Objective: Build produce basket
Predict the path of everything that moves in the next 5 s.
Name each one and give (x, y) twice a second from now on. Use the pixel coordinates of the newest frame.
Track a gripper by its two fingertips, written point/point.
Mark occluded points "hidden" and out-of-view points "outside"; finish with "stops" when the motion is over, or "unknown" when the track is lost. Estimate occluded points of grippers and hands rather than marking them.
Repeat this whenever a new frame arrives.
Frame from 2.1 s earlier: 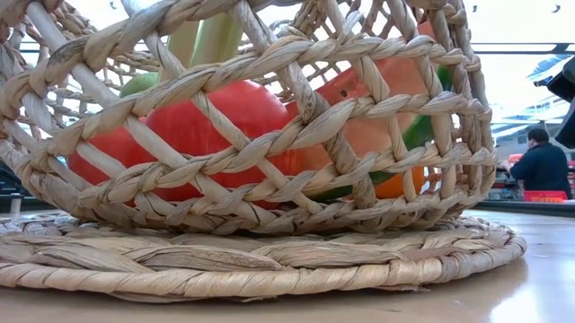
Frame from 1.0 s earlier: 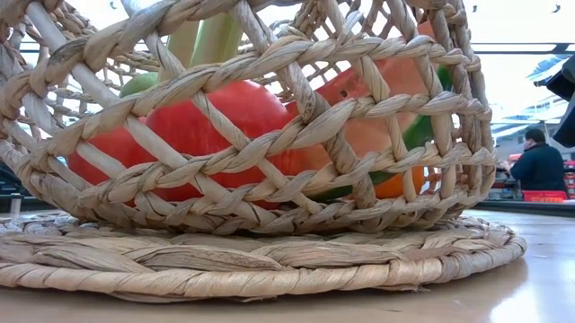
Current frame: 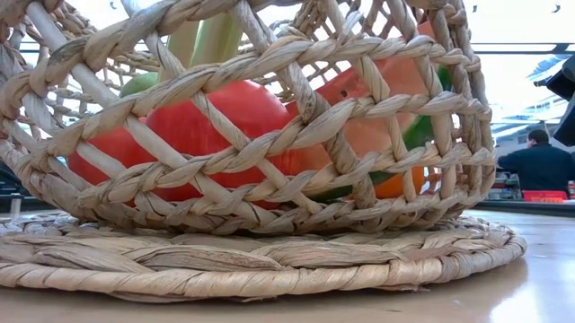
dark purple eggplant: hidden hidden hidden hidden hidden hidden hidden (146, 2) (86, 63) (84, 74) (84, 74)
right gripper: (553, 137)/(550, 87) (556, 137)/(552, 87) (560, 136)/(554, 86) (561, 136)/(554, 85) (562, 135)/(554, 85) (562, 135)/(554, 85) (562, 135)/(554, 85) (561, 135)/(554, 85) (554, 135)/(552, 86) (532, 125)/(544, 131) (512, 115)/(521, 122)

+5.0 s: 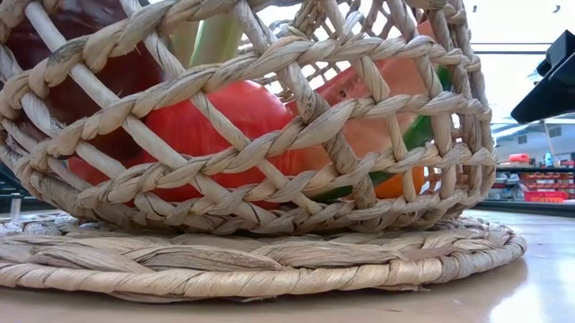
right gripper: (512, 115)/(521, 122) outside outside outside (413, 66)/(427, 72) (429, 95)/(444, 101) (430, 100)/(444, 105) (431, 104)/(445, 108) (427, 108)/(440, 112) (422, 108)/(436, 112) (418, 108)/(431, 112)

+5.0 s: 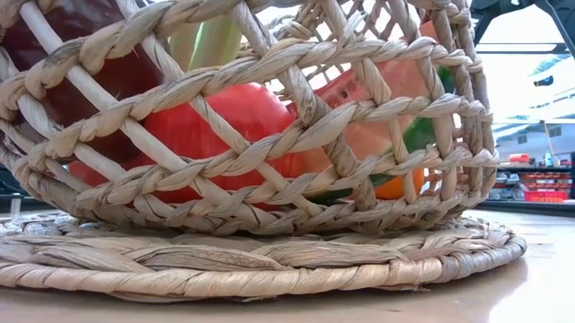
red toy produce: hidden hidden (323, 36) hidden hidden hidden hidden (277, 102) hidden hidden hidden
right gripper: (418, 108)/(431, 112) (402, 95)/(417, 101) (347, 57)/(368, 65) (300, 34)/(324, 41) (276, 31)/(299, 38) (252, 29)/(274, 34) (249, 36)/(277, 39) (249, 33)/(283, 33) (252, 29)/(283, 29) outside (332, 43)/(355, 47)

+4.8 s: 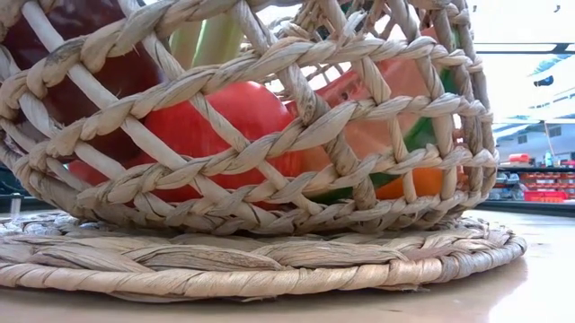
right gripper: (314, 38)/(340, 41) (357, 51)/(379, 56) (400, 65)/(419, 71) (412, 74)/(430, 81) stops

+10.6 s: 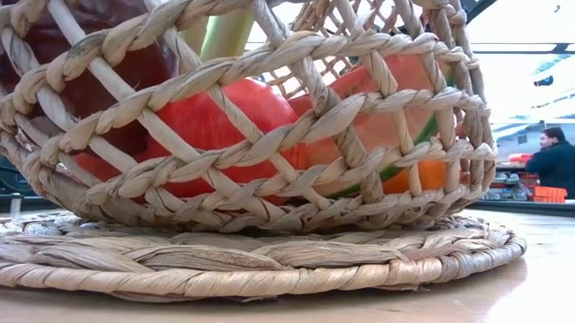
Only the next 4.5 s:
right gripper: (411, 67)/(429, 74) (409, 67)/(427, 74) (406, 65)/(424, 72) (387, 51)/(407, 58) outside outside outside outside outside outside

